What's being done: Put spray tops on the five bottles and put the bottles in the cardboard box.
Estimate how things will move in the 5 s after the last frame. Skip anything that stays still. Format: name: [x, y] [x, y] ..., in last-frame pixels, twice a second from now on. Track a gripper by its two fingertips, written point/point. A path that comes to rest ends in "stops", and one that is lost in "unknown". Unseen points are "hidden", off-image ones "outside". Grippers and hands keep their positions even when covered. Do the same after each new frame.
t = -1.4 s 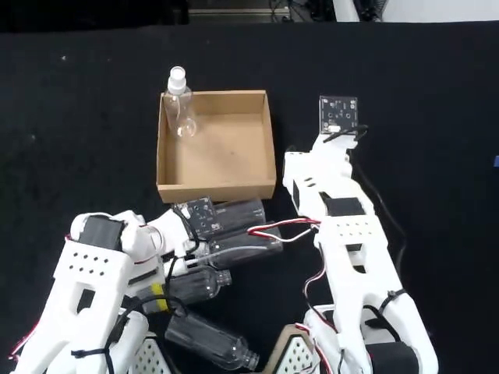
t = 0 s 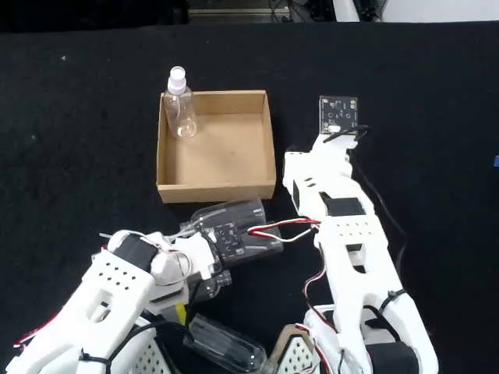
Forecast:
clear plastic bottle: [182, 290] [162, 280] [141, 271] [95, 259] [41, 263] [36, 283] [36, 285] [36, 285] [34, 284] hidden hidden
left gripper: [173, 279]/[184, 322] [157, 268]/[169, 304] [141, 256]/[153, 286] [90, 247]/[109, 271] [24, 253]/[52, 270] [17, 265]/[53, 279] [24, 257]/[67, 271] [28, 253]/[70, 267] [24, 251]/[62, 265] [9, 246]/[45, 260] [0, 245]/[37, 259]

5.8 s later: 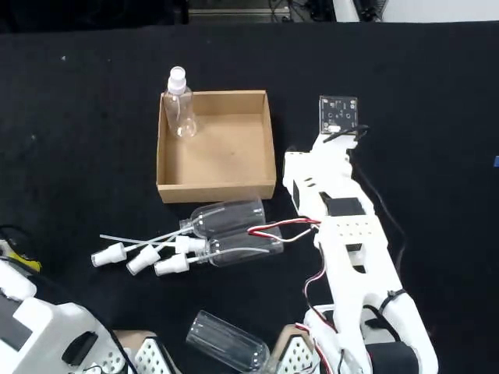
left gripper: [0, 251]/[41, 267] [0, 250]/[36, 266] [2, 232]/[36, 245] outside outside outside outside outside outside outside outside
right gripper: [289, 148]/[304, 153] [289, 148]/[304, 153] [292, 152]/[306, 155] [260, 179]/[274, 176] [206, 219]/[217, 209] [158, 246]/[167, 230] [126, 263]/[134, 242] [115, 269]/[121, 246] [112, 270]/[115, 245] [114, 266]/[114, 244] [116, 263]/[114, 244]

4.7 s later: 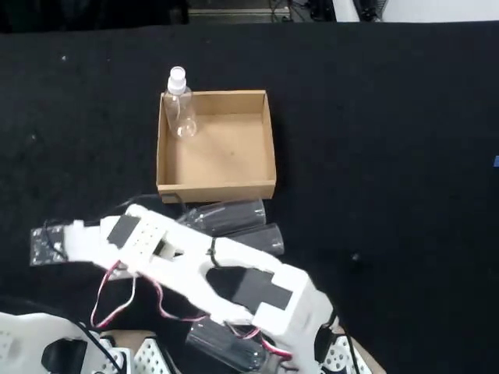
clear plastic bottle: hidden hidden hidden hidden hidden hidden [37, 194] [70, 189] [92, 183] [105, 176] [117, 170]
white spray top: hidden hidden hidden hidden hidden [101, 172] [133, 155] [175, 116] [191, 99] [200, 92] [208, 84]
left gripper: outside outside outside outside outside outside [0, 173]/[35, 157] [35, 175]/[74, 157] [59, 170]/[100, 152] [73, 162]/[113, 147] [87, 153]/[127, 142]
right gripper: [115, 265]/[114, 244] [117, 262]/[115, 243] [115, 257]/[113, 240] [96, 233]/[101, 215] [71, 190]/[87, 171] [83, 186]/[109, 161] [112, 165]/[145, 138] [148, 124]/[192, 100] [163, 106]/[210, 86] [171, 97]/[219, 80] [179, 88]/[228, 74]

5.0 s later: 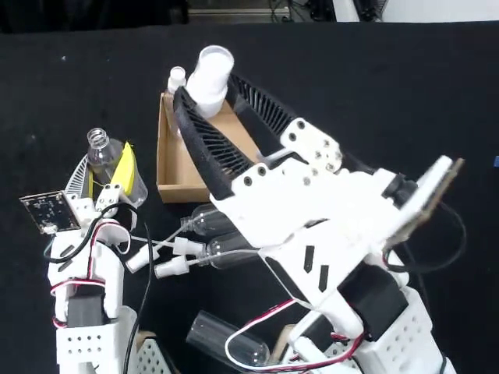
clear plastic bottle: [117, 170] [116, 169] [158, 171] [160, 168] [162, 165] [171, 166] [174, 168] [170, 169] stops
white spray top: [208, 84] [188, 69] [187, 67] [175, 60] [164, 52] [164, 47] [164, 48] [159, 52] [152, 58] [153, 94] [160, 126]
left gripper: [87, 153]/[127, 142] [87, 153]/[126, 142] [133, 150]/[174, 148] [135, 146]/[176, 148] [137, 142]/[178, 148] [151, 143]/[190, 155] [155, 145]/[195, 154] [149, 144]/[190, 146] stops
right gripper: [179, 88]/[228, 74] [163, 73]/[207, 60] [160, 69]/[207, 55] [151, 60]/[193, 48] [142, 52]/[179, 41] [143, 47]/[179, 36] [143, 49]/[179, 38] [138, 54]/[172, 43] [130, 61]/[164, 51] [128, 85]/[160, 71] [184, 98]/[220, 81]

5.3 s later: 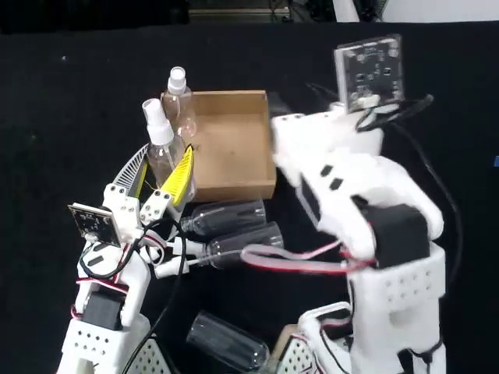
clear plastic bottle: [170, 169] [159, 149] [161, 136] [174, 131] [180, 134] [181, 135] [181, 136] [182, 136] [182, 137] stops
white spray top: [160, 126] [138, 118] [144, 99] [162, 91] [170, 98] [172, 99] [173, 99] [174, 100] [175, 100] [175, 101] [177, 106]
left gripper: [149, 144]/[190, 146] [129, 130]/[178, 130] [137, 115]/[179, 113] [154, 107]/[192, 106] [162, 111]/[196, 111] [164, 111]/[197, 112] [164, 111]/[198, 112] [165, 111]/[198, 113] [165, 113]/[198, 114] [165, 114]/[199, 115] [166, 115]/[202, 116]
right gripper: [270, 95]/[307, 84] [290, 141]/[310, 143] [287, 145]/[302, 148] stops

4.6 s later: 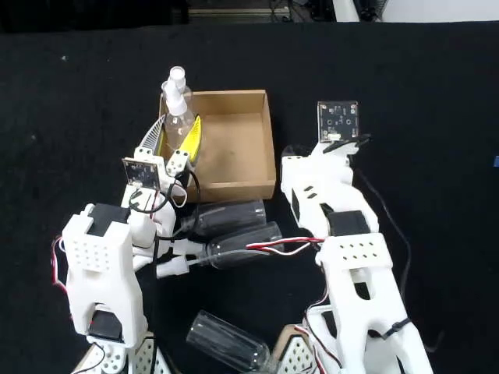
white spray top: [175, 101] [178, 107] [180, 112] stops
left gripper: [165, 115]/[199, 115] [167, 115]/[203, 116] [168, 115]/[207, 117] [168, 113]/[208, 116] [166, 106]/[207, 108] [162, 101]/[204, 103] [142, 97]/[189, 98] [106, 128]/[156, 128] [94, 194]/[141, 207] [149, 257]/[168, 297] [176, 282]/[184, 328]
right gripper: [285, 147]/[302, 149] [285, 147]/[302, 149] [285, 147]/[302, 149] [285, 147]/[302, 149] [285, 147]/[302, 149] [285, 147]/[302, 149] [285, 147]/[302, 149] [285, 147]/[302, 149] [285, 147]/[302, 149] [322, 135]/[338, 136] outside

